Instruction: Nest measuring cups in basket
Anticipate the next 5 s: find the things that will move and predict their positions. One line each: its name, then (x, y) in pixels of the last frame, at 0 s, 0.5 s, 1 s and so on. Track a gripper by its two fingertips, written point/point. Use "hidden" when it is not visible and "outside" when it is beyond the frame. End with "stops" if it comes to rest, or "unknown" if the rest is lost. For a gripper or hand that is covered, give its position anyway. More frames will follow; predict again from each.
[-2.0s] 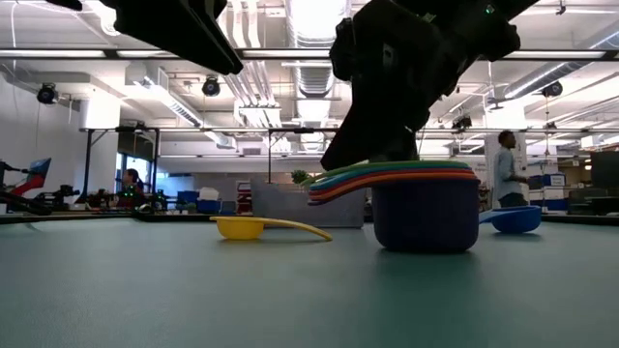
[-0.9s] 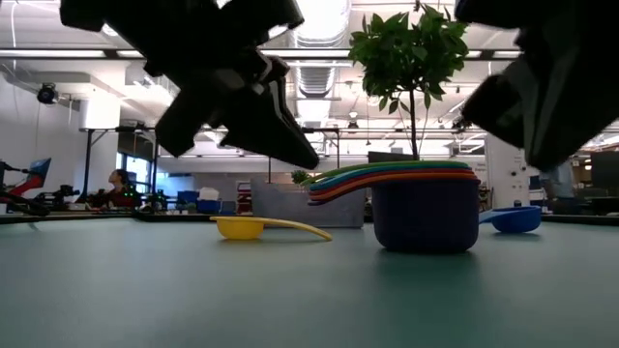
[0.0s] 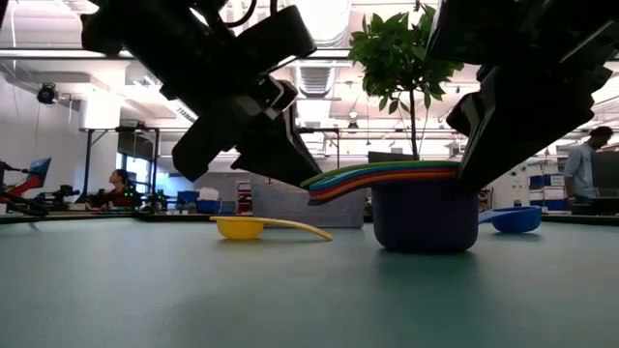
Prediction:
robot's left gripper: (325, 190)/(325, 190) (328, 188)/(328, 188) (327, 189)/(327, 189) (326, 188)/(326, 188) (302, 162)/(302, 162) (258, 89)/(258, 89) (229, 60)/(229, 60) (233, 31)/(233, 31) stops
robot's right gripper: (466, 203)/(466, 203) (463, 202)/(463, 202) (459, 201)/(459, 201) (459, 201)/(459, 201) (480, 166)/(480, 166) (484, 55)/(484, 55) (491, 134)/(491, 134) (497, 174)/(497, 174) (515, 204)/(518, 202) (520, 225)/(520, 221) (521, 228)/(521, 227)

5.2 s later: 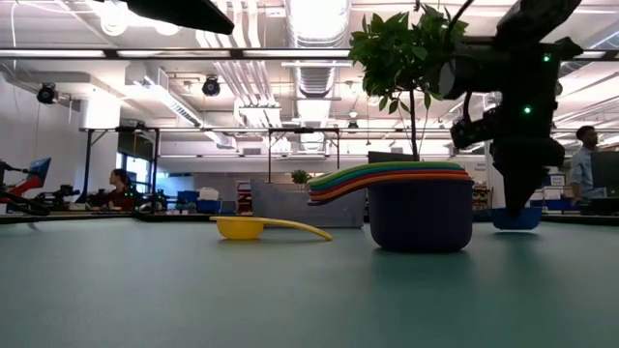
blue measuring cup: (511, 217) (446, 166) (402, 120) (404, 120) (405, 128) (399, 127) (402, 154) (402, 168) (401, 173) stops
robot's left gripper: (233, 31)/(233, 31) (234, 31)/(234, 31) (234, 29)/(234, 29) (234, 29)/(234, 29) (234, 29)/(234, 29) (234, 29)/(234, 29) (234, 29)/(234, 29) (234, 29)/(234, 29) (241, 52)/(241, 52) (317, 122)/(317, 122) (329, 168)/(329, 168)
robot's right gripper: (517, 224)/(517, 224) (462, 159)/(462, 159) (413, 122)/(412, 122) (435, 131)/(435, 131) (435, 136)/(434, 136) (428, 135)/(427, 136) (430, 137)/(430, 137) (433, 141)/(422, 142) (403, 125)/(402, 125) (432, 97)/(432, 97) (446, 114)/(446, 114)

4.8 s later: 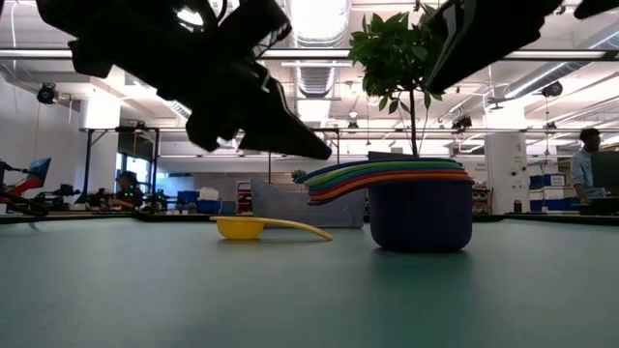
robot's left gripper: (329, 154)/(329, 154) (328, 180)/(328, 180) (329, 182)/(329, 182) (327, 181)/(327, 181) (327, 181)/(327, 181) (307, 163)/(307, 163) (267, 149)/(267, 149) (255, 191)/(248, 199) (249, 207)/(241, 216) (237, 224)/(234, 229) (234, 227)/(234, 228)
robot's right gripper: (437, 96)/(437, 96) (455, 132)/(455, 132) (454, 132)/(454, 132) (455, 132)/(455, 132) (454, 131)/(454, 131) (451, 125)/(451, 125) (448, 100)/(448, 100) (438, 76)/(438, 76) stops

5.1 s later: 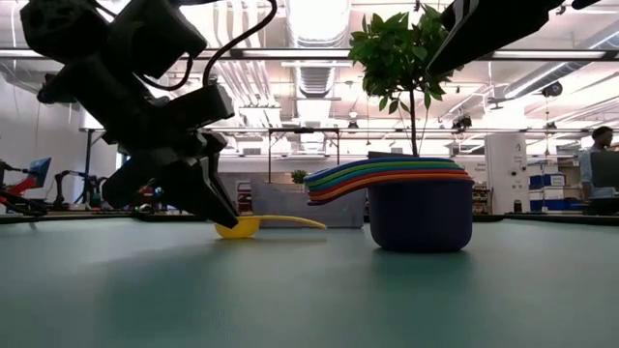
yellow measuring cup: (251, 225) (280, 149) (344, 76) (414, 92) (425, 117) (432, 140) (435, 162) (437, 168) (437, 168) (435, 167) (427, 167)
robot's left gripper: (234, 227)/(234, 227) (246, 154)/(245, 155) (316, 62)/(316, 62) (375, 98)/(375, 98) (388, 126)/(387, 127) (395, 144)/(395, 145) (398, 137)/(396, 143) (362, 119)/(355, 125) (296, 163)/(285, 169) (278, 115)/(269, 117) (274, 96)/(267, 96)
robot's right gripper: (437, 76)/(437, 76) (437, 76)/(437, 76) (456, 52)/(456, 52) (479, 34)/(479, 34) (475, 34)/(475, 34) (474, 34)/(474, 34) (475, 34)/(475, 34) (497, 80)/(497, 80) (543, 162)/(543, 162) (541, 205)/(541, 205) (490, 179)/(490, 179)

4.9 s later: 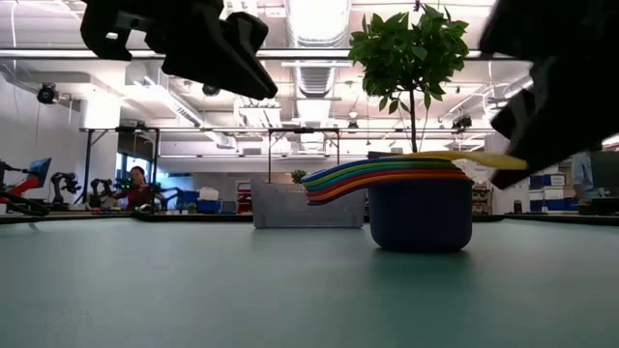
yellow measuring cup: (433, 166) (404, 168) (404, 168) (401, 168) (398, 169) stops
robot's left gripper: (274, 96)/(267, 96) (275, 96)/(268, 97) (274, 97)/(267, 98) (274, 97)/(267, 98) (274, 97)/(267, 98) (274, 98)/(268, 97) (300, 63)/(297, 56) (324, 30)/outside (370, 35)/(372, 1) (439, 86)/(452, 74) (438, 138)/(453, 146)
robot's right gripper: (511, 195)/(511, 195) (433, 165)/(433, 165) (433, 143)/(433, 143) (389, 197)/(389, 197) (357, 186)/(357, 186) (408, 128)/(408, 128) (415, 45)/(415, 45) outside outside outside outside

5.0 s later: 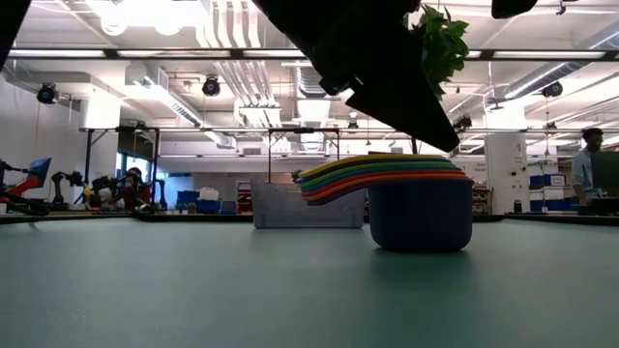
blue measuring cup: (399, 177) (399, 177) (399, 177) (399, 177) (398, 177) (398, 174) (420, 168) (420, 166) (425, 170) (440, 173) (450, 173)
yellow measuring cup: (396, 169) (396, 169) (396, 169) (398, 169) (396, 169) (395, 166) (415, 159) (415, 157) (420, 162) (435, 165) (445, 167)
purple measuring cup: (413, 213) (413, 213) (413, 213) (413, 213) (412, 213) (413, 211) (443, 198) (443, 196) (450, 200) (461, 207) (467, 210)
orange measuring cup: (408, 201) (408, 201) (408, 201) (408, 201) (406, 201) (407, 199) (434, 189) (434, 188) (441, 192) (454, 196) (461, 198)
red measuring cup: (405, 194) (405, 194) (405, 194) (405, 194) (403, 194) (404, 192) (430, 184) (430, 182) (437, 186) (450, 190) (458, 192)
teal measuring cup: (402, 189) (402, 189) (402, 189) (403, 189) (401, 189) (402, 187) (427, 179) (427, 177) (433, 181) (447, 184) (455, 186)
green measuring cup: (400, 183) (400, 183) (400, 183) (401, 183) (399, 183) (399, 180) (424, 173) (424, 171) (429, 175) (444, 178) (452, 179)
robot's left gripper: (438, 138)/(453, 146) (436, 152)/(452, 159) (436, 170)/(455, 184) (438, 195)/(451, 209) (437, 198)/(444, 206) (443, 182)/(448, 190) (439, 158)/(442, 165) (439, 156)/(442, 162) (447, 170)/(452, 177) (468, 167)/(480, 176) (478, 177)/(491, 187)

